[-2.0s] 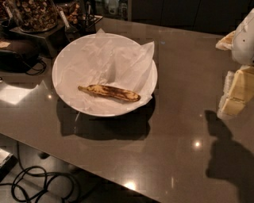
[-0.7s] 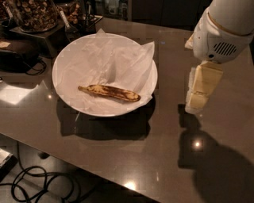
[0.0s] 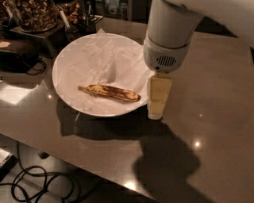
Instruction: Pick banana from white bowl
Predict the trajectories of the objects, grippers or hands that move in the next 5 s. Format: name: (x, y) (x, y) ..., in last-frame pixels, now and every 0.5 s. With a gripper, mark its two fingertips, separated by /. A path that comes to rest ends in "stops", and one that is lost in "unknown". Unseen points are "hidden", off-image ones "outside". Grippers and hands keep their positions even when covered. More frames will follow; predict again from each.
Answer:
robot gripper: (155, 117)/(152, 54) (158, 112)/(152, 49) (154, 104)/(148, 43) (144, 97)/(139, 42) (131, 95)/(131, 48) (123, 94)/(127, 54) (118, 96)/(125, 60) (115, 98)/(123, 64) (113, 100)/(120, 68) (112, 101)/(119, 72) (113, 101)/(119, 78)

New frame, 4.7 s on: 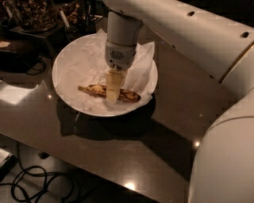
overripe banana: (110, 92) (110, 92) (111, 92) (112, 91) (113, 90) (114, 88) (115, 86) (115, 83) (115, 76) (115, 69) (118, 65)
robot gripper: (112, 102)/(119, 74) (114, 101)/(118, 80) (116, 98)/(119, 82) (117, 95)/(120, 82) (119, 93)/(121, 82) (119, 90)/(121, 80) (120, 86)/(121, 77) (120, 82)/(121, 73) (120, 75)/(121, 66) (120, 67)/(121, 59) (124, 63)/(125, 55)

